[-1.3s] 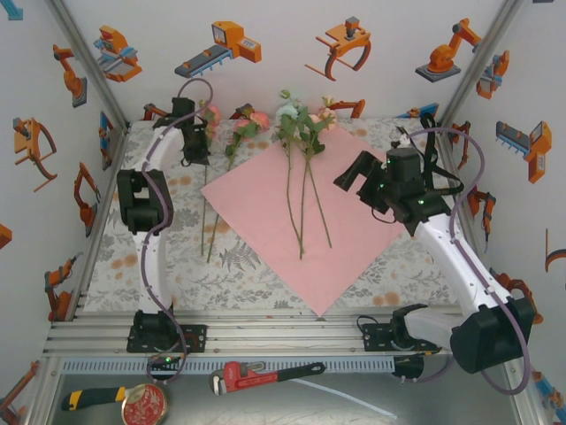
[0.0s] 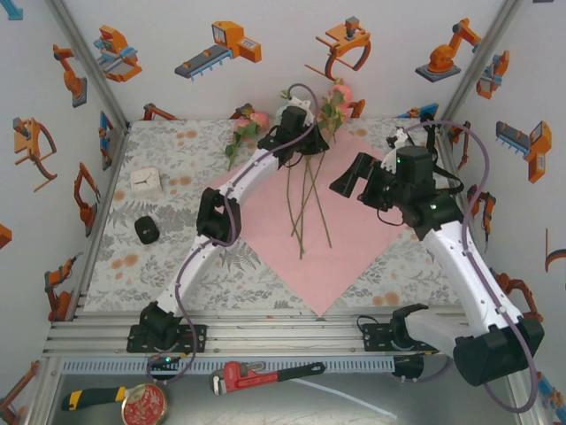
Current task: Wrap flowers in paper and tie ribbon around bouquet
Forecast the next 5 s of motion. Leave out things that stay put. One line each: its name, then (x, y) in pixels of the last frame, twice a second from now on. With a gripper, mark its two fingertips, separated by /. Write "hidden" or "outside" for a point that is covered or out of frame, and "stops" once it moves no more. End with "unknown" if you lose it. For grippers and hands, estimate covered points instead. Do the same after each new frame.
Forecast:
pink rose stem with small blooms: (325, 142) (330, 148) (335, 155) (341, 162) stops
pink rose stem with large bloom: (236, 159) (236, 159) (236, 159) (236, 159) (233, 157) (224, 142) (254, 71) (287, 103) (320, 136) (340, 155) (340, 157)
robot's left gripper: (325, 135)/(327, 134) (302, 129)/(311, 128) (216, 125)/(226, 124) (222, 159)/(232, 158) (227, 156)/(229, 156) (217, 138)/(218, 138) (247, 74)/(248, 74) (310, 138)/(311, 138) (312, 141)/(317, 137) (297, 137)/(304, 134) (232, 199)/(240, 190)
robot's right gripper: (341, 170)/(365, 182) (345, 173)/(370, 186) (337, 170)/(361, 183) (337, 170)/(361, 182) (337, 159)/(360, 170) (337, 150)/(360, 162) (339, 153)/(361, 166) (347, 167)/(371, 180) (351, 169)/(374, 183) (358, 179)/(383, 196) (358, 244)/(380, 265)

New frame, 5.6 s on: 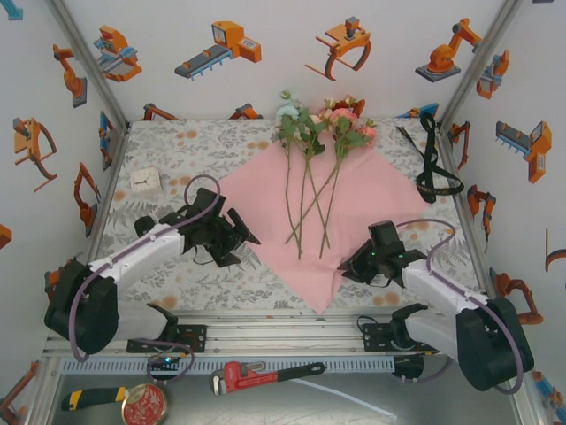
pink and purple wrapping paper: (315, 210) (316, 211) (316, 211) (316, 207) (316, 204) (317, 201) (317, 200) (318, 201) (318, 200) (317, 197) (319, 205)
robot's left gripper: (232, 247)/(247, 232) (260, 236)/(276, 242) (283, 238)/(296, 256) (286, 229)/(300, 249) (281, 240)/(291, 264) (294, 248)/(300, 274) (302, 245)/(307, 258) (306, 242)/(306, 242) (302, 236)/(302, 236) (298, 231)/(298, 231) (289, 235)/(294, 249)
robot's right gripper: (349, 259)/(353, 265) (354, 244)/(354, 244) (350, 253)/(362, 269) (334, 265)/(344, 278) (329, 254)/(329, 254) (326, 242)/(326, 242) (325, 235)/(331, 239) (338, 220)/(359, 218) (335, 264)/(343, 240) (330, 244)/(337, 226) (332, 254)/(333, 253)

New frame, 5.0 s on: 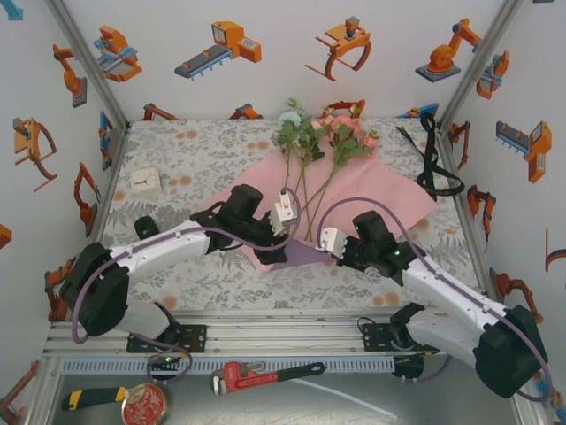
pink rose stem with small blooms: (340, 170) (339, 178) (339, 178) (340, 177) (339, 177) (337, 179) stops
robot's left gripper: (289, 235)/(294, 249) (288, 248)/(294, 265) (282, 247)/(290, 270) (296, 258)/(301, 269) (297, 260)/(297, 260) (288, 257)/(288, 257) (284, 256)/(284, 256) (283, 259)/(283, 259) (281, 258)/(281, 258) (275, 249)/(281, 265) (271, 229)/(282, 245)
robot's right gripper: (332, 253)/(333, 253) (325, 263)/(327, 258) (335, 256)/(339, 250) (338, 255)/(344, 246) (349, 260)/(349, 260) (346, 280)/(355, 252) (341, 280)/(343, 270) (349, 269)/(349, 269) (330, 269)/(336, 249) (320, 236)/(320, 236) (326, 237)/(326, 237)

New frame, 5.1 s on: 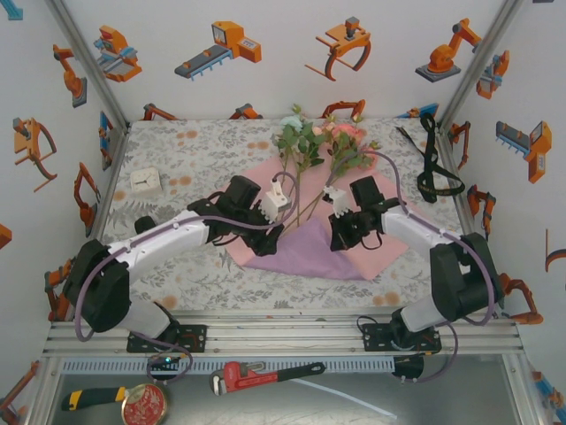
robot's left gripper: (273, 226)/(283, 238) (279, 243)/(285, 249) (268, 223)/(275, 228) (190, 203)/(202, 195) (267, 210)/(274, 209) (279, 224)/(282, 224) (289, 224)/(290, 224) (281, 214)/(288, 213) (184, 179)/(196, 171) (198, 194)/(214, 184) (233, 207)/(241, 201)
robot's right gripper: (327, 236)/(327, 236) (329, 223)/(338, 221) (296, 231)/(304, 229) (292, 224)/(300, 222) (295, 222)/(304, 219) (296, 231)/(305, 229) (294, 237)/(302, 235) (292, 230)/(301, 228) (289, 228)/(297, 226) (289, 229)/(298, 227) (284, 226)/(295, 225)

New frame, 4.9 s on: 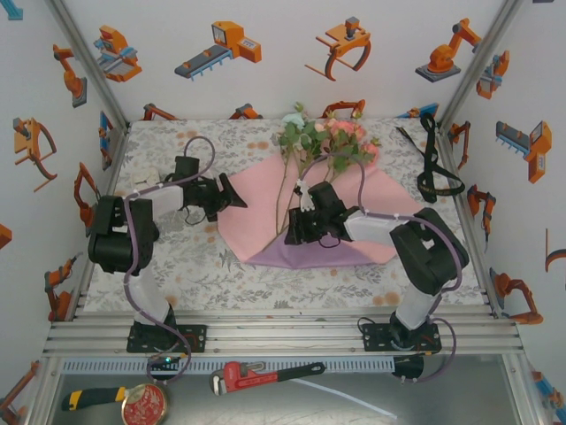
pink and purple wrapping paper: (322, 208) (325, 208) (330, 207) (337, 206) (341, 206) stops
robot's left gripper: (227, 205)/(239, 195) (240, 197)/(240, 197) (252, 184)/(252, 184) (277, 176)/(277, 176) (284, 163)/(284, 163) (287, 166)/(287, 166) (302, 169)/(302, 169) (312, 173)/(312, 173) (312, 185)/(312, 185) (315, 185)/(315, 185) (313, 178)/(313, 178)
robot's right gripper: (285, 228)/(295, 226) (289, 228)/(297, 227) (294, 241)/(297, 241) (287, 239)/(291, 238) (287, 237)/(292, 236) (298, 239)/(303, 237) (293, 240)/(314, 233) (279, 222)/(299, 221) (281, 226)/(302, 230) (285, 207)/(307, 217) (290, 215)/(312, 225)

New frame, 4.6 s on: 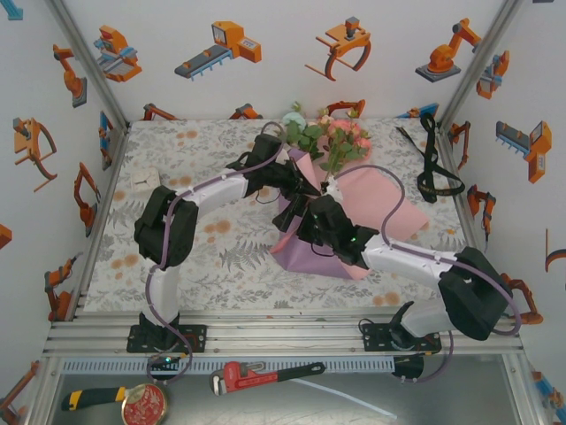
robot's left gripper: (314, 183)/(314, 183) (313, 177)/(313, 177) (301, 161)/(310, 151) (274, 152)/(279, 149) (290, 174)/(295, 171) (291, 178)/(295, 175) (285, 160)/(290, 157) (272, 149)/(276, 146) (274, 160)/(278, 157) stops
robot's right gripper: (284, 207)/(307, 218) (292, 218)/(310, 225) (308, 233)/(311, 234) (311, 235)/(321, 239) (317, 223)/(335, 225) (291, 229)/(299, 228) (310, 250)/(316, 249) (301, 218)/(309, 217) (310, 233)/(318, 233) (297, 209)/(307, 208) (259, 196)/(267, 196)

